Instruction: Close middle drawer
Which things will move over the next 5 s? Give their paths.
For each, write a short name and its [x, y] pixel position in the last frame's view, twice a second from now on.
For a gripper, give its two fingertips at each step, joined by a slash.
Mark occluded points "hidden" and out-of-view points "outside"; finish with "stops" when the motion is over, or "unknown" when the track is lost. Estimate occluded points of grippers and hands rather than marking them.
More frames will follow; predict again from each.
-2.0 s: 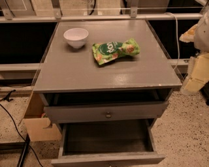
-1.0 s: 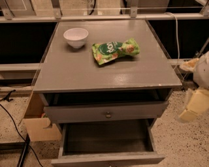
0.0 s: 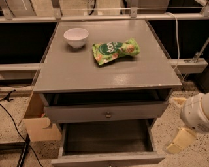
robot gripper: [170, 99]/[165, 150] [167, 113]/[162, 160] [163, 130]/[162, 166] [157, 139]/[157, 166] [151, 145]/[152, 166] [148, 155]/[149, 166] [146, 165]/[147, 166] [144, 166]/[145, 166] [142, 166]/[143, 166] [138, 166]/[139, 166] [136, 166]/[137, 166]

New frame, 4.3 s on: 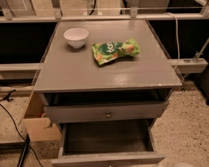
gray wooden drawer with knob: [108, 144] [108, 144] [108, 144] [108, 144] [108, 144] [108, 144] [108, 144] [108, 143] [107, 141] [107, 138] [107, 135]
robot gripper: [139, 166]/[140, 166] [137, 166]/[138, 166] [136, 166]/[137, 166] [135, 166]/[136, 166] [132, 166]/[133, 166] [129, 166]/[130, 166] [126, 165]/[126, 166] [124, 163]/[124, 165] [122, 159]/[122, 162] [120, 154]/[121, 157] [119, 147]/[119, 150]

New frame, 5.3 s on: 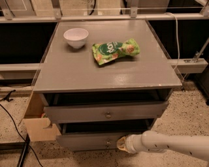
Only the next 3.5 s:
gray wooden drawer with knob: [107, 133] [107, 131] [106, 129] stops
robot gripper: [117, 143]/[118, 145] [116, 138]/[116, 141] [115, 134]/[115, 137] [115, 135]/[115, 138] [116, 139]/[116, 142] [118, 146]/[119, 149] [119, 148]/[120, 151] [120, 141]/[120, 157]

